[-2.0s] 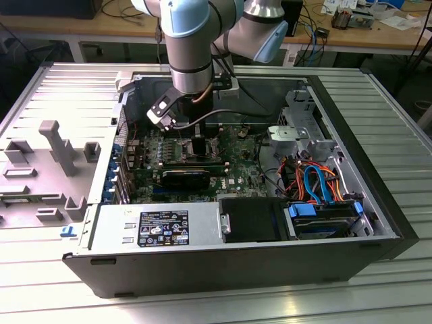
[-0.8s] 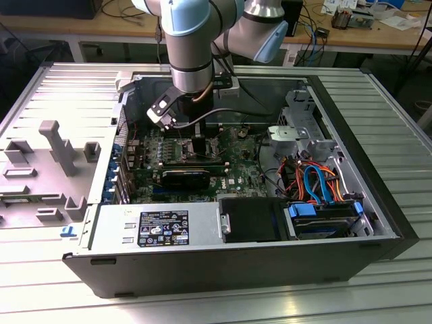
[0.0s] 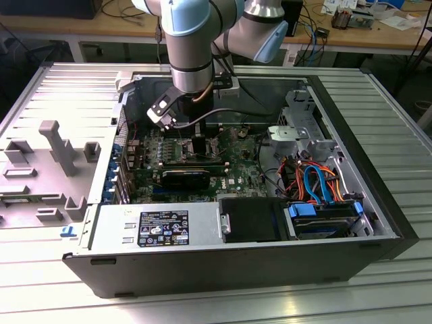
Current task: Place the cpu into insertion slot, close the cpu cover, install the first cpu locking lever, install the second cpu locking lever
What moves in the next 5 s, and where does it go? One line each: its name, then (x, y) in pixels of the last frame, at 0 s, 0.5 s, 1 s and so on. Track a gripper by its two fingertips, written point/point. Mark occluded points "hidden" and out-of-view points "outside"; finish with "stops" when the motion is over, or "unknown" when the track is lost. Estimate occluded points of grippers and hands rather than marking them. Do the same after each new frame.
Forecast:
gripper: (201, 157)/(200, 141) (201, 157)/(200, 140) (201, 153)/(199, 137) (200, 151)/(199, 137) (198, 147)/(197, 141) (197, 144)/(197, 144) stops

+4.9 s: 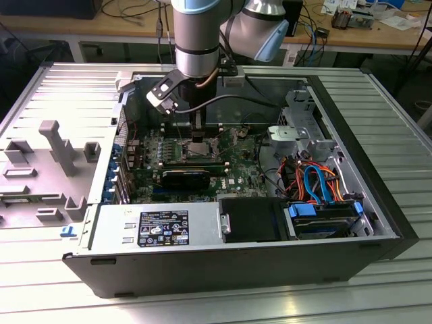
gripper: (198, 141)/(198, 141) (198, 141)/(198, 141) (198, 141)/(198, 141) (198, 138)/(198, 137) (198, 138)/(198, 137) (201, 138)/(201, 137) (202, 137)/(202, 137) (202, 135)/(202, 135) (202, 135)/(202, 135) (203, 135)/(203, 135) (209, 135)/(209, 135)

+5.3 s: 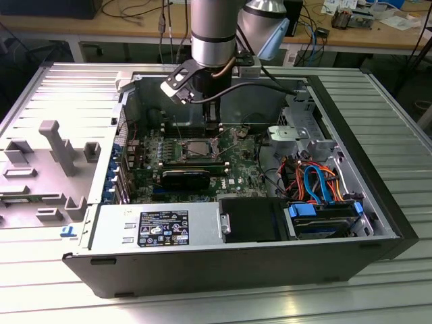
gripper: (209, 134)/(209, 134) (210, 131)/(210, 131) (213, 131)/(213, 131) (213, 131)/(213, 131) (213, 131)/(213, 131) (214, 130)/(214, 130) (217, 130)/(217, 130) (221, 130)/(221, 130) stops

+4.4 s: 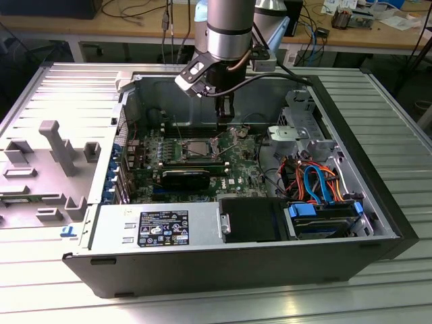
gripper: (221, 130)/(221, 130) (222, 130)/(222, 130) (227, 130)/(227, 130) (232, 130)/(232, 130) (233, 130)/(233, 130) (233, 130)/(233, 130) (234, 130)/(234, 130) (237, 130)/(237, 130) (239, 131)/(239, 130) (242, 131)/(241, 131) (246, 131)/(245, 131)

